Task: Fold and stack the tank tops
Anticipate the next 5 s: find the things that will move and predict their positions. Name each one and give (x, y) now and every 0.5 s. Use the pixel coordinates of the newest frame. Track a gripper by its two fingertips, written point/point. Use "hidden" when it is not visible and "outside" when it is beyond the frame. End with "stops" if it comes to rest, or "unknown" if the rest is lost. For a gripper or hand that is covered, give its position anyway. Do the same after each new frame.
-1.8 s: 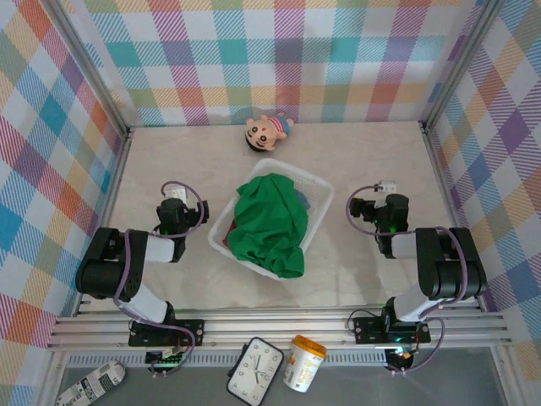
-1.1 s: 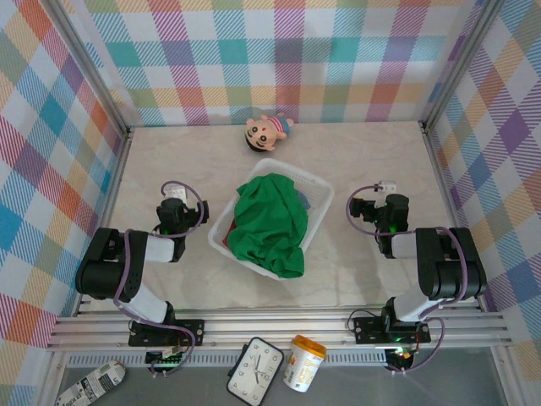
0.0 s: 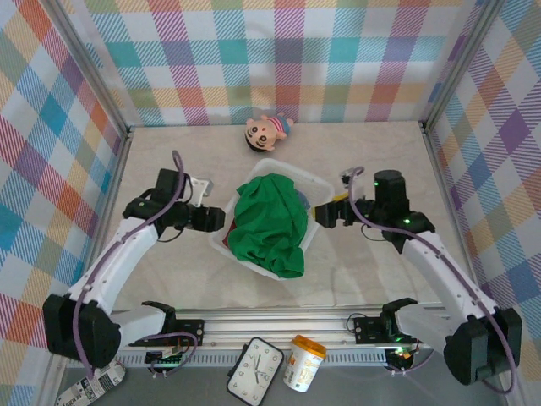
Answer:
green tank top: (269, 224) (269, 224) (267, 222) (263, 217) (279, 216) (295, 215) (298, 220) (296, 224) stops
white plastic basket: (271, 219) (271, 218) (269, 217) (253, 209) (227, 191) (202, 172) (182, 162) (176, 160) stops
blue tank top: (277, 217) hidden hidden hidden hidden (196, 167) (187, 164) (182, 162) stops
red tank top: (249, 239) (249, 238) (246, 237) (231, 229) (211, 212) (191, 194) (174, 183) (168, 181) stops
robot's left gripper: (205, 216)/(222, 219) (219, 223)/(225, 224) (219, 223)/(222, 224) (197, 219)/(201, 220) (161, 209)/(164, 210) (146, 194)/(149, 195) (127, 180)/(140, 182) (121, 172)/(147, 170) (199, 217)/(223, 216) (236, 227)/(254, 225) (247, 216)/(257, 216)
robot's right gripper: (313, 210)/(332, 201) (278, 210)/(298, 203) (279, 206)/(284, 205) (289, 161)/(289, 161) (337, 105)/(338, 105) (314, 153)/(315, 153) (291, 180)/(291, 180) (295, 190)/(299, 190) (324, 223)/(337, 223) (303, 233)/(317, 232) (308, 229)/(309, 229)

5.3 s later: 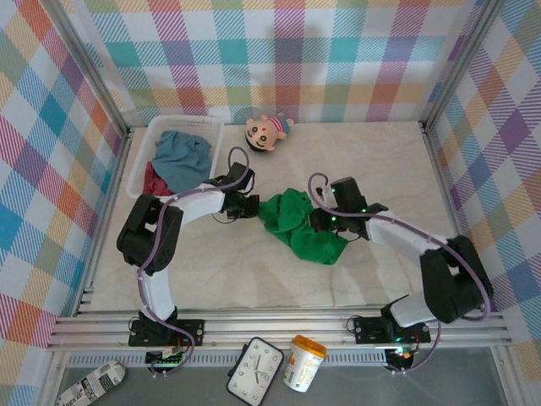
green tank top: (300, 225) (294, 202) (294, 200) (302, 223) (301, 218) (300, 218) (300, 218) (300, 218) (298, 216) (296, 216) (295, 226)
robot's left gripper: (254, 213)/(254, 213) (233, 175)/(233, 175) (209, 168)/(209, 168) (252, 171)/(252, 171) (265, 166)/(283, 170) (306, 243)/(325, 250) (317, 273)/(332, 279) (319, 278)/(325, 281) (301, 269)/(302, 269) (268, 244)/(268, 244) (230, 240)/(230, 240)
robot's right gripper: (311, 220)/(312, 220) (348, 165)/(349, 164) (343, 171)/(344, 171) (331, 201)/(332, 201) (341, 201)/(357, 201) (343, 224)/(358, 230) (341, 228)/(354, 236) (341, 229)/(353, 236) (344, 228)/(356, 235) (329, 243)/(345, 246) (331, 249)/(349, 252)

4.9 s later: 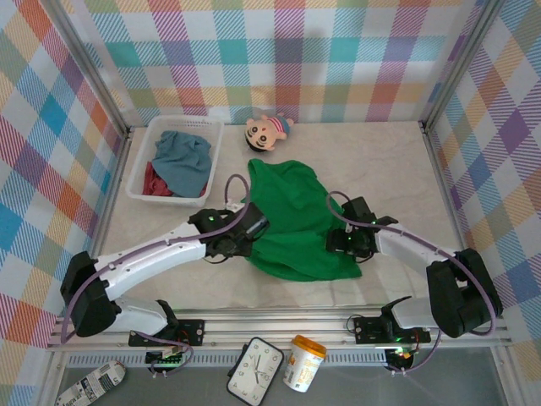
green tank top: (296, 226) (292, 227) (291, 227) (291, 227) (292, 220) (295, 188) (312, 171) (346, 120) (323, 186) (312, 209) (309, 214)
robot's left gripper: (236, 241)/(236, 241) (228, 247)/(228, 247) (228, 251)/(228, 251) (229, 248)/(230, 248) (232, 235)/(232, 235) (225, 164)/(225, 164) (243, 94)/(243, 94) (269, 60)/(269, 60) (254, 173)/(254, 173) (219, 212)/(220, 212) (204, 213)/(219, 213)
robot's right gripper: (331, 246)/(349, 249) (333, 256)/(352, 258) (338, 276)/(355, 278) (337, 280)/(348, 281) (346, 258)/(347, 258) (361, 169)/(362, 169) (385, 103)/(386, 103) (413, 73)/(414, 73) (340, 237)/(341, 238) (313, 279)/(314, 279) (324, 245)/(339, 245)

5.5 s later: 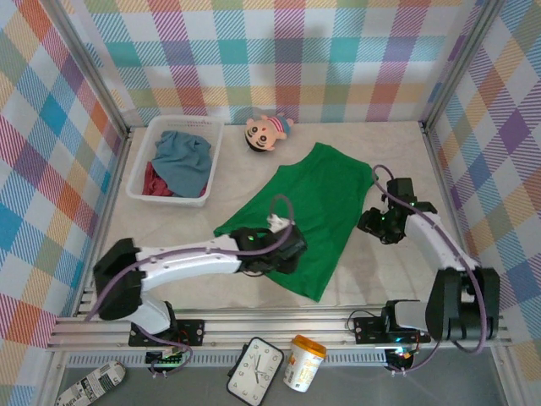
green tank top: (305, 219) (305, 218) (306, 218) (303, 217) (309, 219) (312, 224) (312, 225) (312, 226) (314, 230) (316, 236) (317, 238)
robot's left gripper: (271, 252)/(290, 257) (313, 280)/(329, 290) (312, 289)/(315, 292) (298, 281)/(298, 281) (294, 282)/(294, 282) (297, 288)/(297, 288) (296, 293)/(296, 293) (296, 293)/(296, 294) (297, 302)/(297, 302) (290, 301)/(302, 310) (269, 258)/(285, 263)
robot's right gripper: (362, 227)/(375, 233) (358, 211)/(368, 217) (359, 217)/(360, 218) (366, 219)/(367, 220) (374, 229)/(376, 230) (382, 229)/(387, 233) (369, 233)/(377, 239) (369, 234)/(370, 234) (378, 246)/(379, 247) (380, 255)/(389, 263) (362, 230)/(370, 238)

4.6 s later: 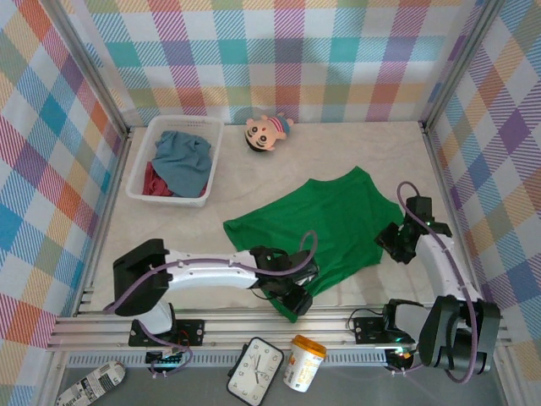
green tank top: (317, 238) (317, 238) (324, 238) (328, 237) (326, 237) (324, 236) (321, 234) (319, 233) (319, 233) (319, 233) (321, 228)
robot's left gripper: (289, 295)/(303, 305) (263, 255)/(279, 259) (264, 243)/(279, 248) (268, 230)/(283, 236) (273, 260)/(286, 265) (260, 265)/(269, 268) (255, 234)/(271, 239) (238, 200)/(254, 200) (238, 197)/(246, 197) (243, 196)/(243, 196) (249, 182)/(249, 182)
robot's right gripper: (379, 243)/(388, 251) (361, 236)/(369, 245) (367, 249)/(375, 260) (366, 216)/(378, 226) (347, 199)/(357, 205) (347, 193)/(357, 199) (343, 177)/(354, 183) (330, 169)/(342, 169) (326, 174)/(335, 172) (330, 176)/(330, 176) (339, 168)/(339, 168)

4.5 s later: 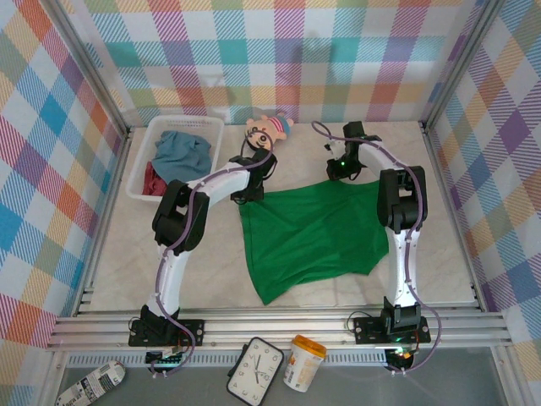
green tank top: (319, 233) (321, 228) (324, 224) (326, 221) (326, 228) stops
robot's left gripper: (243, 195)/(243, 195) (249, 181)/(249, 181) (254, 166)/(254, 166) (255, 180)/(255, 180) (260, 196)/(260, 196) (256, 216)/(257, 216) (248, 214)/(262, 217) (262, 200)/(278, 203) (261, 209)/(277, 212) (255, 214)/(269, 218) (252, 214)/(264, 218)
robot's right gripper: (330, 176)/(330, 176) (339, 168)/(339, 168) (345, 161)/(345, 161) (348, 165)/(348, 165) (351, 188)/(352, 188) (359, 206)/(362, 207) (380, 177)/(391, 181) (381, 180)/(392, 185) (383, 182)/(384, 182) (390, 180)/(391, 180) (390, 198)/(391, 199)

